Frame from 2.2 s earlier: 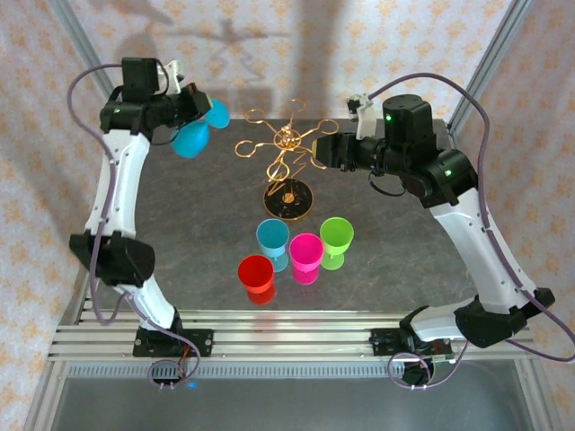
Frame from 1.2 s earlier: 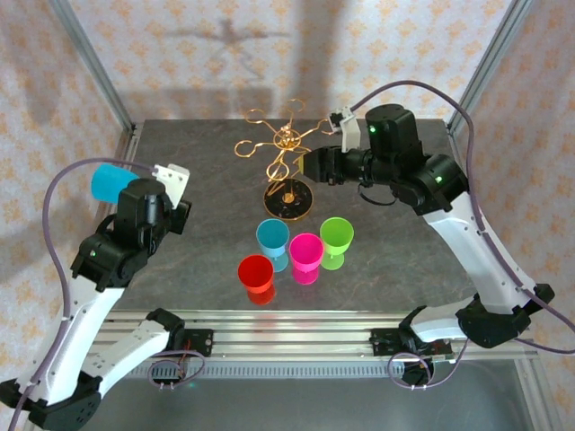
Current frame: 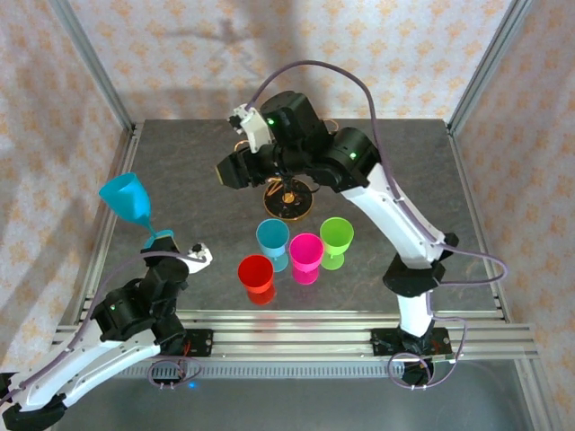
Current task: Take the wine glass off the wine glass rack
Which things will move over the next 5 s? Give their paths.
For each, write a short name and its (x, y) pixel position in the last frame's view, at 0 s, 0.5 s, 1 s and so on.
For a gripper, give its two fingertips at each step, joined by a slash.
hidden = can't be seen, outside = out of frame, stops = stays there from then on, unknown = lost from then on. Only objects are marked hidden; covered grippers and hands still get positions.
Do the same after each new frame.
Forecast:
teal blue plastic wine glass: (134, 207) (135, 212) (148, 220) (165, 227) (177, 232) (179, 232) (180, 231) (183, 232) (185, 234) (188, 235) (190, 236)
robot's left gripper: (169, 236)/(169, 236) (171, 243)/(171, 243) (176, 254)/(176, 255) (185, 265)/(185, 265) (191, 268)/(191, 268) stops
robot's right gripper: (219, 173)/(231, 166) (196, 186)/(208, 177) (190, 190)/(203, 180) (173, 202)/(188, 189) (166, 211)/(181, 197) (164, 221)/(179, 205) (171, 223)/(180, 211) (180, 228)/(188, 217) (185, 239)/(193, 226) (192, 242)/(196, 235) (193, 242)/(193, 242)

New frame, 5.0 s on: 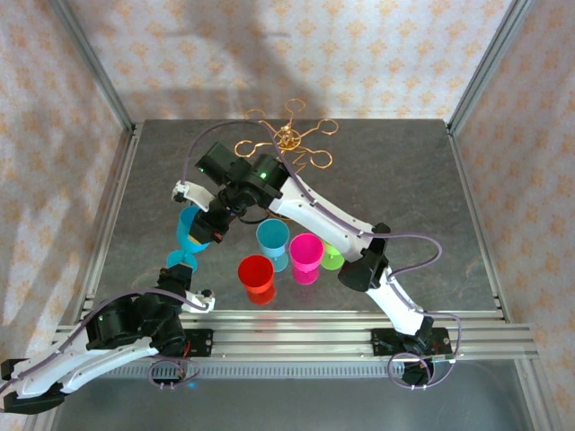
teal blue plastic wine glass: (190, 236) (191, 236) (192, 234) (193, 232) (199, 215) (217, 210) (229, 225) (232, 234) stops
robot's left gripper: (189, 267)/(189, 269) (190, 253)/(189, 272) (189, 249)/(188, 274) stops
robot's right gripper: (193, 242)/(193, 242) (191, 241)/(191, 241) (191, 235)/(191, 235) (192, 232)/(192, 232) (198, 216)/(198, 216) (211, 207)/(211, 207) (220, 227)/(220, 227) (226, 239)/(226, 239) (226, 236)/(226, 236) (225, 236)/(227, 235) (219, 235)/(225, 230)

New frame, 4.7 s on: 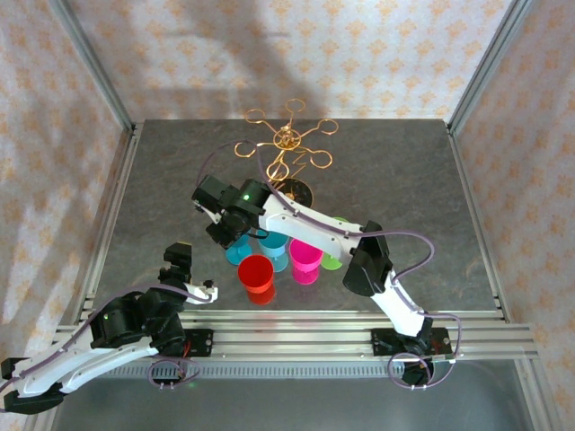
robot's left gripper: (189, 246)/(188, 273) (189, 246)/(189, 273) (174, 226)/(186, 256) (152, 200)/(188, 228) (133, 200)/(181, 208) (134, 208)/(179, 207) (147, 204)/(185, 196) (156, 196)/(192, 188) (166, 194)/(200, 190) (170, 204)/(203, 202) (171, 200)/(204, 197)
robot's right gripper: (223, 236)/(226, 234) (215, 231)/(222, 224) (239, 202)/(249, 194) (333, 211)/(349, 205) (385, 211)/(409, 212) (395, 204)/(419, 211) (393, 198)/(418, 207) (408, 188)/(431, 200) (401, 186)/(424, 194) (401, 178)/(426, 185) (404, 189)/(431, 198)

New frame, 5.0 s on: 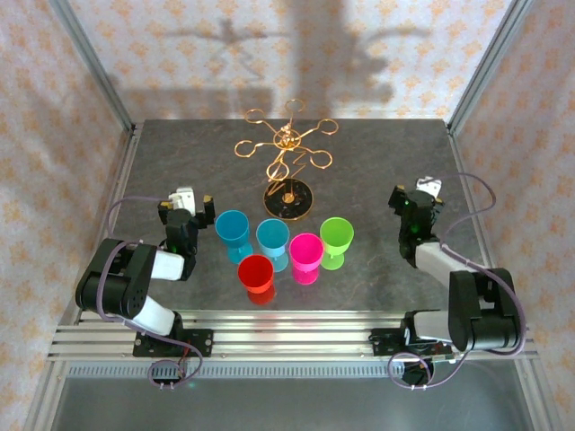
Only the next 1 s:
robot's right gripper: (404, 189)/(431, 198) (394, 199)/(423, 209) (393, 198)/(423, 207)

